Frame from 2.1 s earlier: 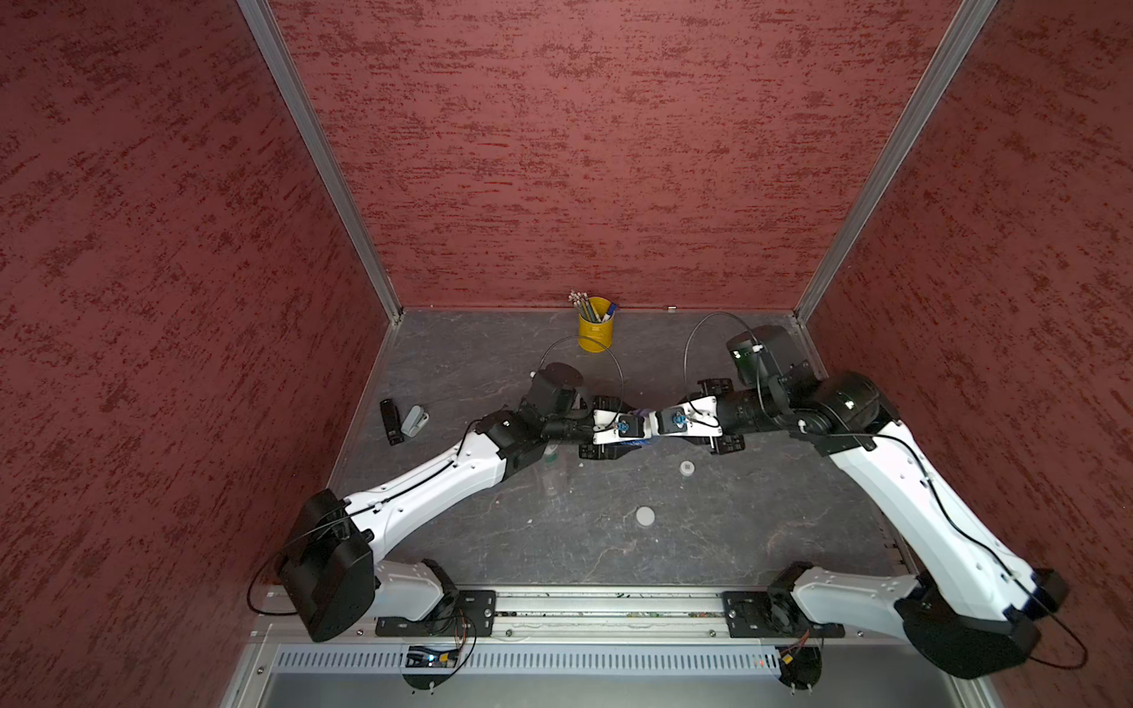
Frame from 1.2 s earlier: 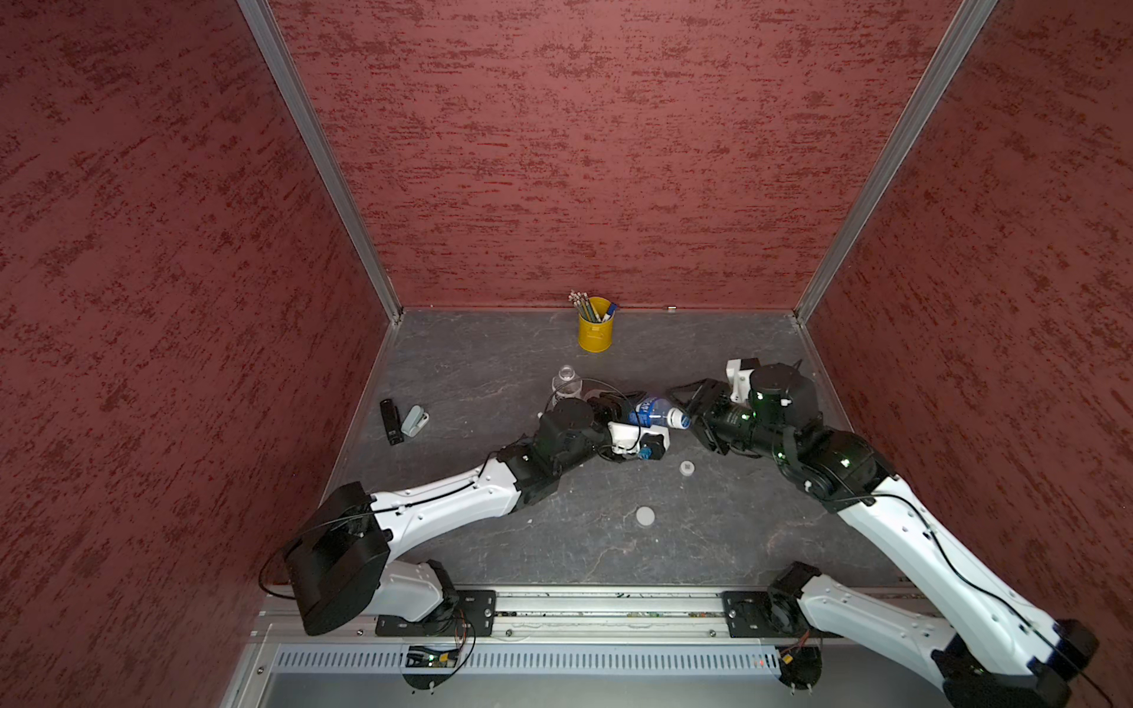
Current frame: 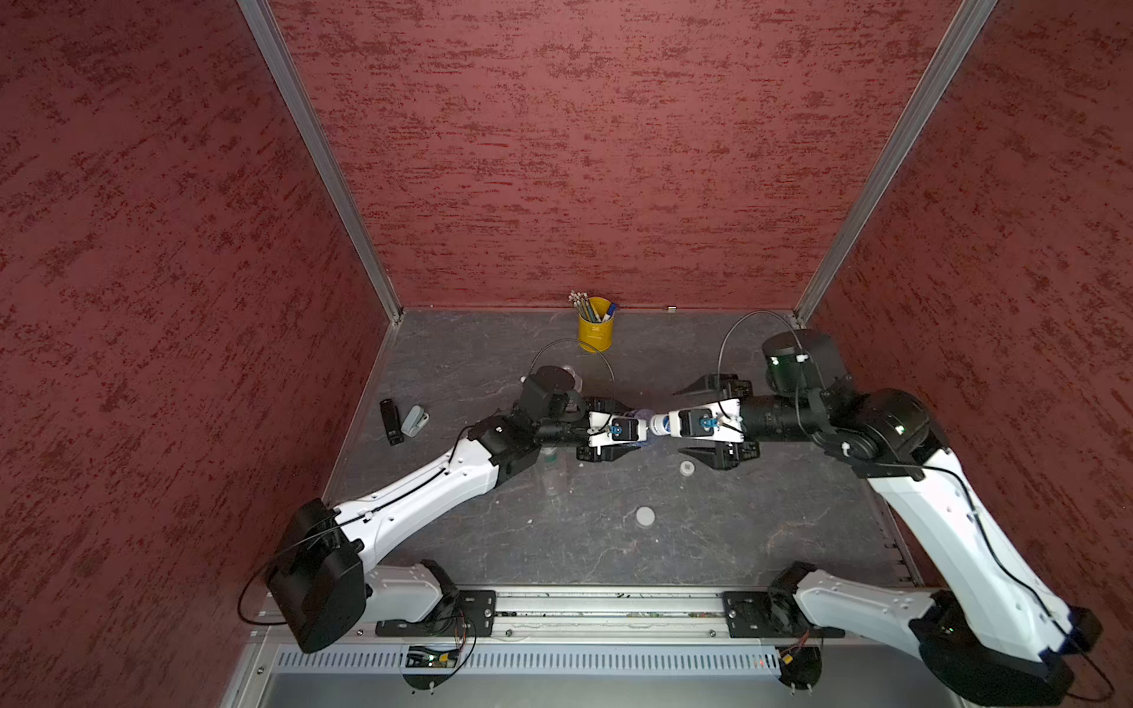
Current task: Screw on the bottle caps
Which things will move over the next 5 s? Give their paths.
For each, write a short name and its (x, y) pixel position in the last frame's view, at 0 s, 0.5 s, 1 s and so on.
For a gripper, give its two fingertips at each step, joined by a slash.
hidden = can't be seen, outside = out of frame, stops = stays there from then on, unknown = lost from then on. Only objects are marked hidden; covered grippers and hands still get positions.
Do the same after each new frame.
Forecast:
robot's left gripper: (638, 413)/(638, 444) (639, 414)/(639, 446) (634, 405)/(636, 436) (632, 394)/(637, 420) (634, 396)/(638, 423) (631, 401)/(633, 431) (634, 413)/(634, 444) (636, 413)/(636, 444) (632, 401)/(635, 431) (635, 398)/(638, 426) (640, 397)/(646, 425)
robot's right gripper: (681, 449)/(676, 397) (669, 439)/(663, 411) (660, 424)/(663, 408) (658, 407)/(666, 419) (679, 369)/(697, 400) (664, 440)/(686, 389) (670, 447)/(664, 407) (662, 435)/(658, 417) (653, 421)/(663, 413) (663, 410)/(669, 422) (670, 372)/(695, 393)

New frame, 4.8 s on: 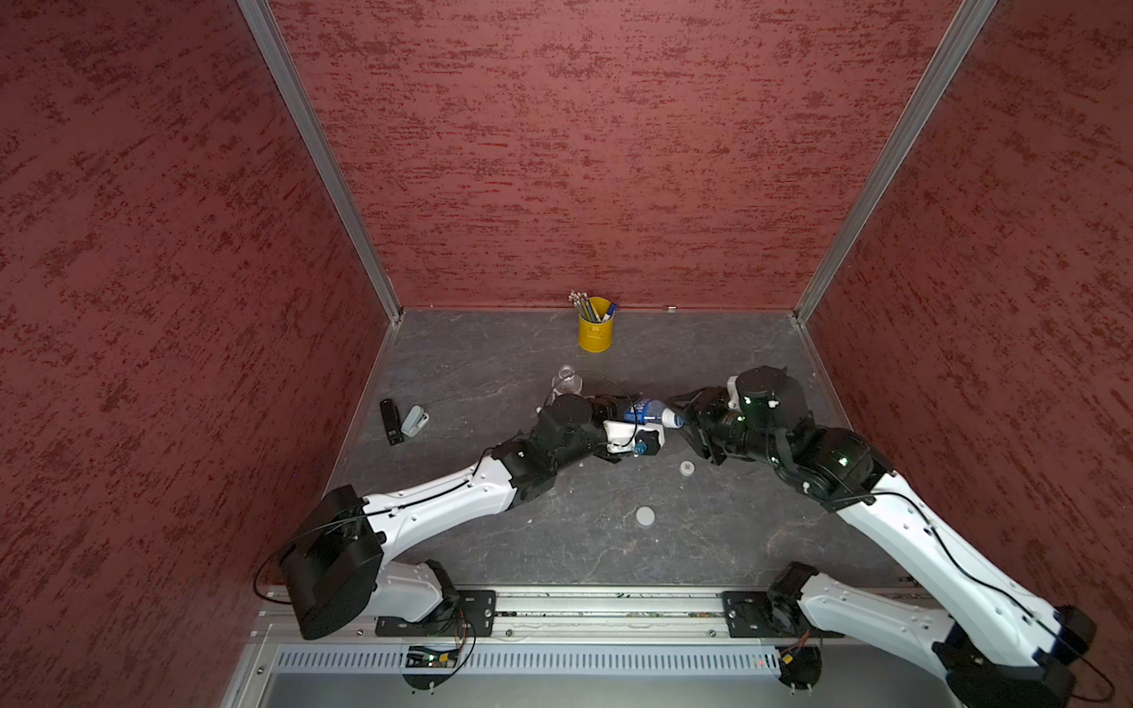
white and blue bottle cap: (669, 418) (660, 404) (659, 412) hidden hidden hidden (678, 416) (666, 402) (651, 381) (656, 377) (661, 373)
robot's left gripper: (640, 398)/(644, 425) (636, 394)/(643, 423) (634, 405)/(637, 435) (638, 413)/(638, 444) (638, 407)/(639, 438) (637, 392)/(642, 420) (634, 392)/(639, 418) (641, 399)/(647, 425) (629, 387)/(639, 416) (636, 396)/(644, 426) (625, 377)/(644, 430)
robot's right gripper: (667, 399)/(676, 420) (664, 395)/(703, 377) (674, 439)/(680, 386) (667, 432)/(663, 396) (663, 425)/(662, 407) (658, 414)/(670, 412) (662, 403)/(666, 420) (684, 366)/(710, 394) (653, 408)/(683, 376) (635, 396)/(645, 376) (643, 385)/(651, 372)

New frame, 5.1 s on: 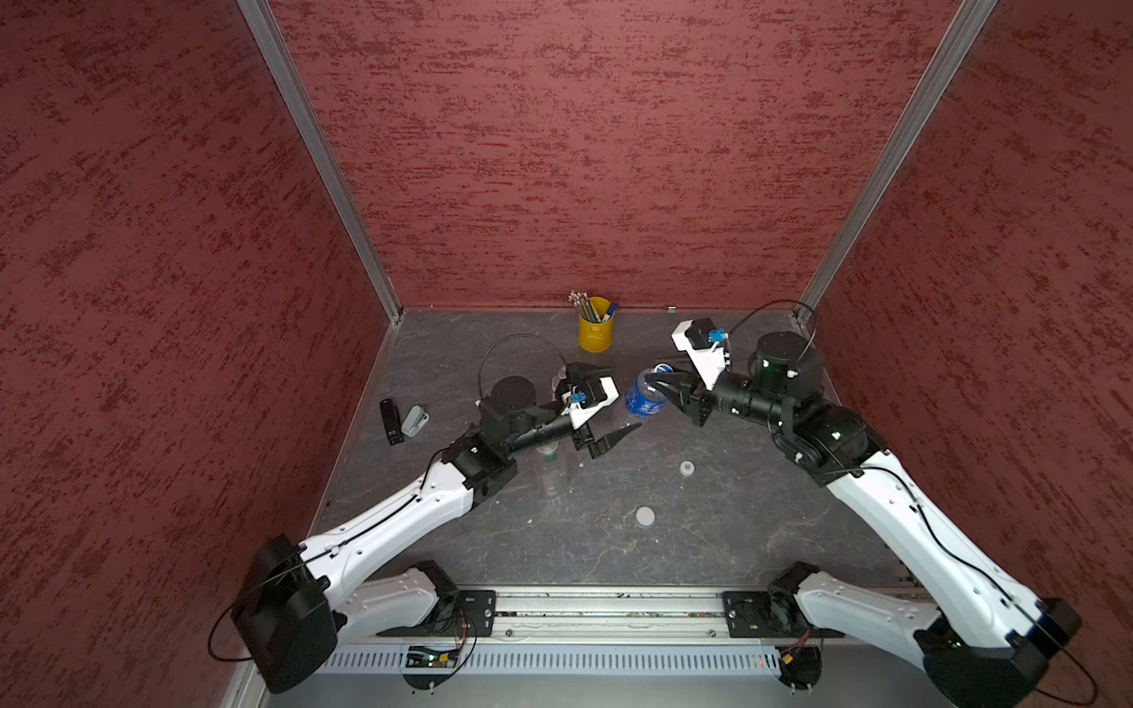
clear bottle with green label: (551, 462) (551, 462) (551, 462) (551, 462) (551, 462) (551, 462) (566, 448) (603, 414) stops
robot's left gripper: (615, 369)/(638, 422) (480, 352)/(526, 368) (468, 379)/(511, 387) (473, 379)/(517, 393) (445, 392)/(493, 398) (435, 401)/(483, 402) (449, 400)/(495, 407) (547, 416)/(571, 463) (595, 400)/(613, 452) (606, 404)/(618, 443) (600, 409)/(610, 435)
robot's right gripper: (649, 375)/(657, 363) (650, 351)/(661, 345) (640, 355)/(651, 350) (639, 352)/(665, 342) (578, 392)/(606, 364) (530, 462)/(547, 429) (532, 449)/(541, 432) (600, 401)/(613, 385) (616, 402)/(629, 388) (617, 398)/(630, 386) (616, 409)/(638, 386)

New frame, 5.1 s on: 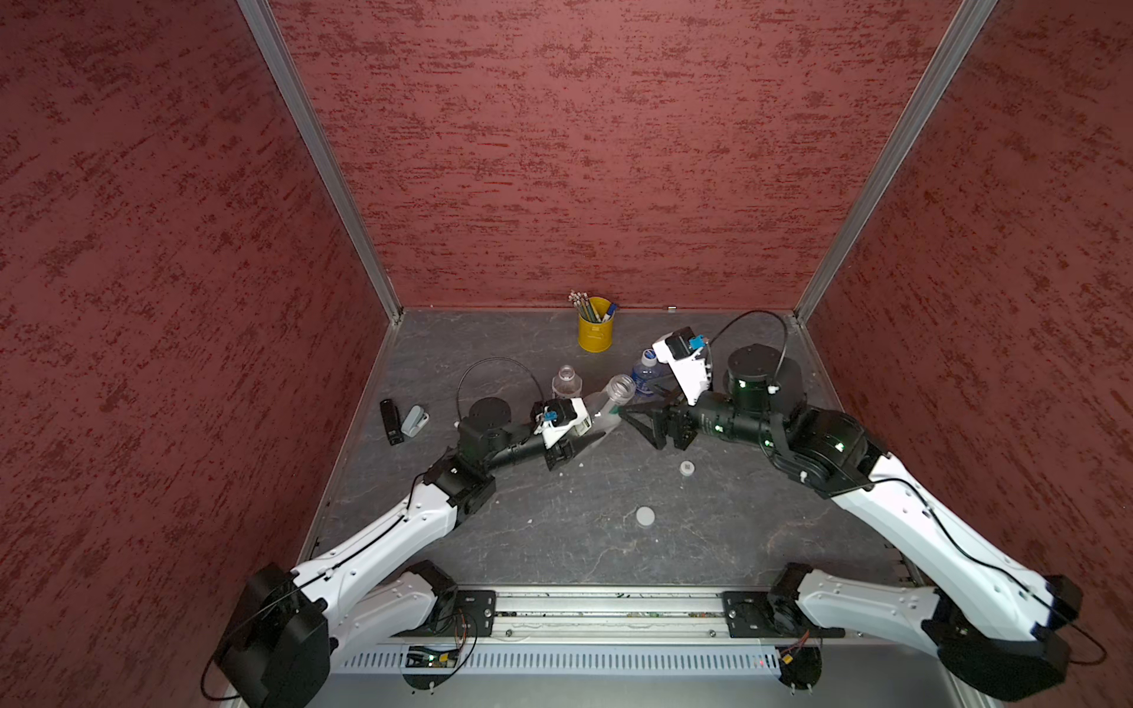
clear bottle with green label: (604, 407) (569, 401) (563, 400) (565, 402) (566, 404) (566, 404) (568, 406) (576, 416) (588, 427) (599, 437) (604, 442)
large white bottle cap: (644, 517) (644, 517) hidden hidden hidden hidden hidden hidden hidden (631, 420) (628, 423)
robot's left gripper: (592, 406)/(603, 432) (553, 406)/(570, 428) (552, 408)/(569, 429) (554, 410)/(571, 431) (555, 410)/(571, 432) (554, 410)/(571, 432) (555, 411)/(572, 433) (565, 420)/(579, 443) (576, 430)/(587, 455) (588, 430)/(596, 456) (591, 435)/(598, 461)
robot's right gripper: (621, 409)/(648, 384) (628, 487)/(659, 473) (635, 523)/(663, 516) (632, 519)/(655, 515) (634, 519)/(656, 515) (636, 520)/(658, 516) (635, 518)/(655, 514) (639, 489)/(658, 485) (644, 434)/(661, 429) (624, 423)/(639, 417) (623, 426)/(638, 420)

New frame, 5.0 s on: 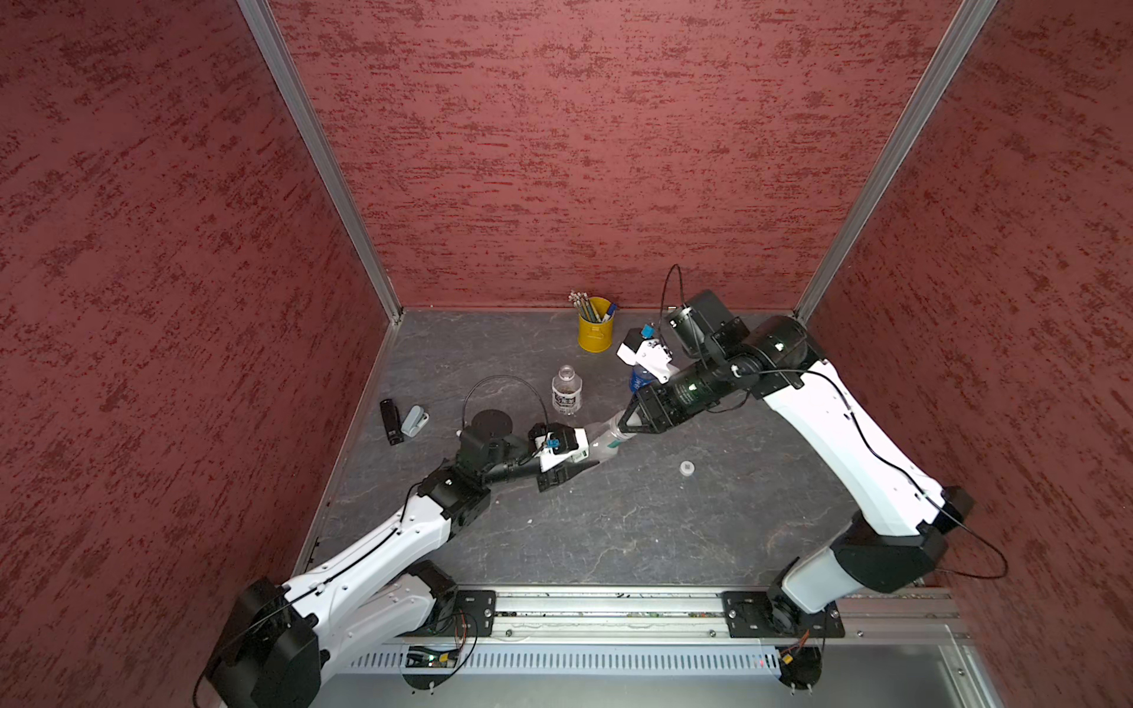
robot's right gripper: (623, 426)/(638, 419) (625, 436)/(640, 428) (616, 432)/(634, 426) (619, 410)/(647, 397) (656, 433)/(662, 394) (638, 437)/(630, 401) (637, 437)/(629, 406) (634, 432)/(631, 412) (632, 445)/(632, 421) (634, 442)/(636, 399) (641, 429)/(642, 380)

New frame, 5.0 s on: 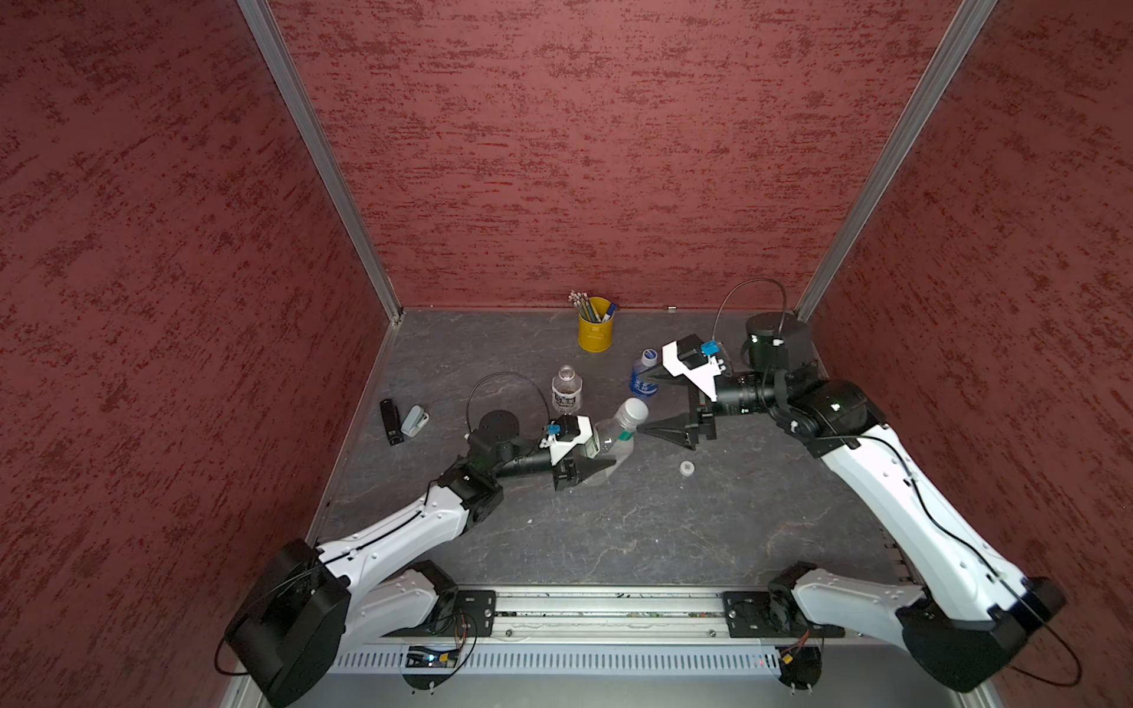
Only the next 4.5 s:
large white bottle cap: (634, 411) (633, 405) (630, 400) (634, 403) (643, 409) (650, 414) hidden hidden hidden (632, 434)
robot's right gripper: (638, 427)/(639, 379) (621, 412)/(616, 382) (618, 408)/(615, 389) (612, 392)/(621, 379) (618, 375)/(641, 379) (638, 356)/(679, 334) (652, 429)/(655, 381) (637, 438)/(626, 397) (633, 436)/(626, 413) (629, 448)/(632, 429)

